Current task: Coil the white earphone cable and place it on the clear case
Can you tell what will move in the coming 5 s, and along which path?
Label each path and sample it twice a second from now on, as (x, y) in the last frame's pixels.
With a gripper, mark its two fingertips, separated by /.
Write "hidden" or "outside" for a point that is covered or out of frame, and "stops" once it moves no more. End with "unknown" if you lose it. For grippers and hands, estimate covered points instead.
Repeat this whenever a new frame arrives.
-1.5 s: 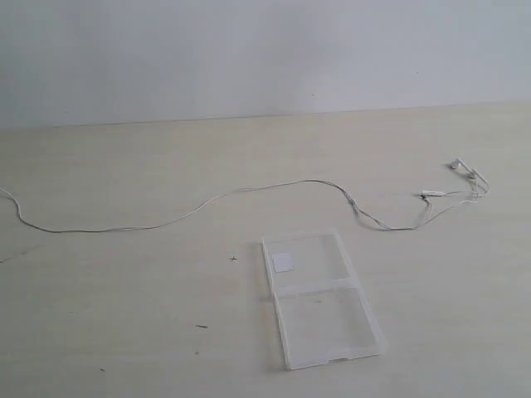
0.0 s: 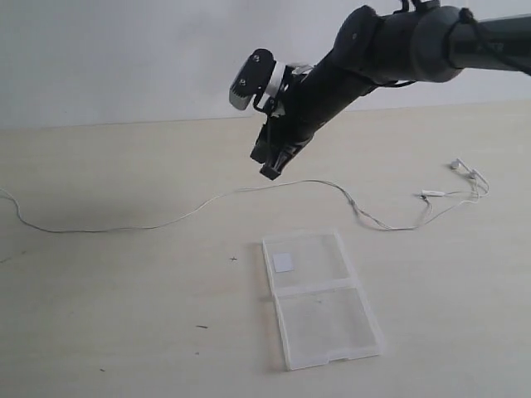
robot's right gripper: (254, 160)/(260, 147) (246, 170)/(255, 153) (253, 172)/(266, 149) (259, 180)/(271, 154) (252, 193)/(264, 167) (248, 198)/(260, 173) (257, 196)/(257, 196) (252, 158)/(252, 157) (250, 173)/(250, 173) (253, 180)/(253, 180) (254, 186)/(254, 185)

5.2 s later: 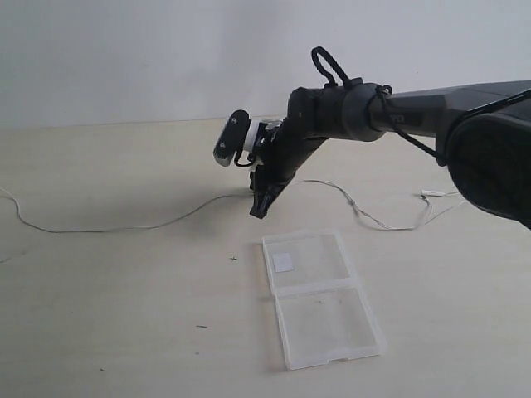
white earphone cable: (299, 199) (296, 206) (294, 213) (292, 215) (291, 217) (290, 216) (295, 206) (307, 167) (317, 132) (311, 129) (319, 131)
robot's right gripper: (258, 193)/(258, 193) (272, 213)/(272, 213) (275, 203)/(275, 203) (259, 218)/(267, 198) (252, 218)/(265, 197) (255, 220)/(264, 208) (263, 196)/(263, 196) outside outside outside outside

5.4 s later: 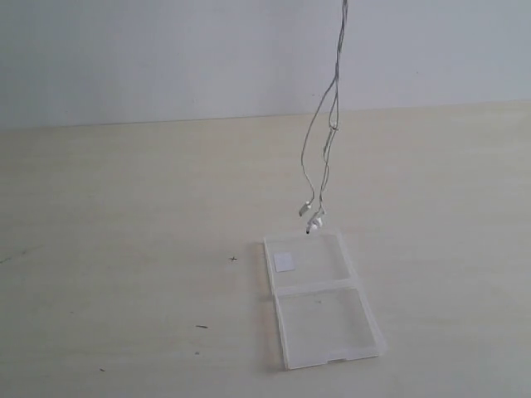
white earphone cable: (325, 133) (329, 141) (327, 145) (294, 139) (321, 150) (294, 144) (315, 151) (327, 138) (302, 134) (317, 140) (319, 136)
robot's left gripper: outside outside (63, 214)/(63, 215) (171, 150)/(195, 183) (219, 133)/(252, 167) (257, 119)/(286, 153) (299, 132)/(328, 173) (318, 130)/(346, 177) (322, 129)/(339, 155) (321, 125)/(345, 163) (318, 126)/(345, 162)

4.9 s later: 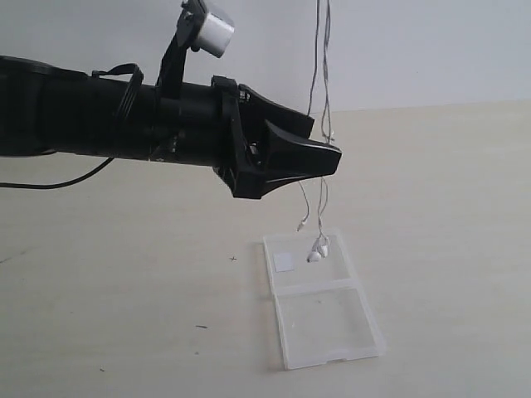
white earphone cable: (319, 134) (318, 143) (327, 135) (317, 127) (309, 134) (306, 140) (272, 138) (229, 135) (189, 128) (178, 108) (193, 88)
robot's left gripper: (318, 126)/(345, 162) (316, 127)/(344, 160) (313, 127)/(343, 159) (322, 108)/(355, 146) (329, 116)/(333, 120) (331, 125)/(333, 126) (283, 37)/(285, 38) (186, 29)/(187, 30) (187, 49)/(189, 50) (143, 23)/(145, 24) outside

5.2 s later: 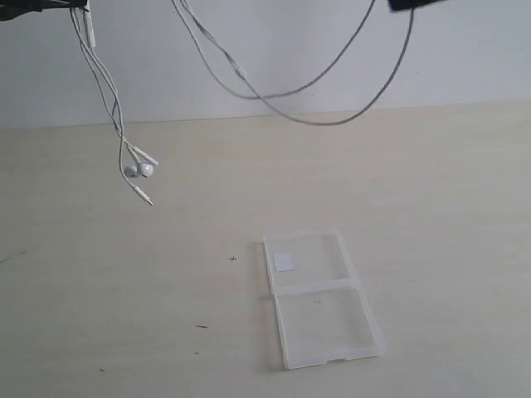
white earphone cable: (199, 80) (169, 114) (169, 104) (178, 87) (191, 67) (195, 72) (196, 83) (181, 84) (160, 80) (209, 103) (198, 115)
robot's left gripper: outside (98, 11)/(99, 12) (121, 11)/(123, 11) outside outside outside outside outside outside outside outside
robot's right gripper: (380, 2)/(382, 1) (270, 95)/(271, 95) (239, 74)/(264, 67) (249, 12)/(299, 8) outside (388, 27)/(451, 30) (359, 76)/(417, 70) (301, 112)/(355, 81) (300, 97)/(355, 66) (267, 95)/(319, 59) (224, 115)/(271, 83)

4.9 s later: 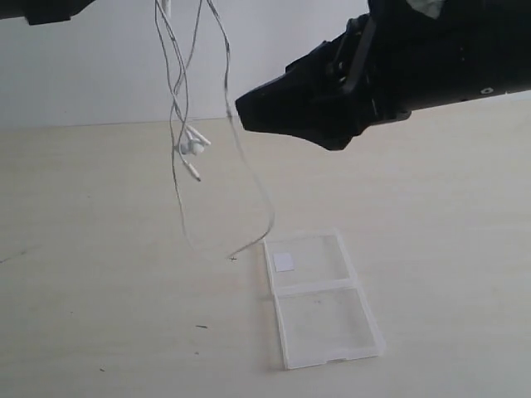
white earphone cable: (201, 116) (186, 113) (217, 111) (199, 114) (206, 113) (210, 110) (211, 109) (216, 113) (229, 115) (237, 101) (241, 104)
robot's right gripper: (234, 113)/(282, 79) (209, 122)/(261, 90) (188, 120)/(239, 96) (184, 118)/(234, 100) (178, 124)/(227, 98) (129, 140)/(184, 107) (147, 131)/(190, 113) (181, 115)/(183, 114) (214, 152)/(216, 151) (241, 125)/(244, 123) (237, 127)/(243, 123)

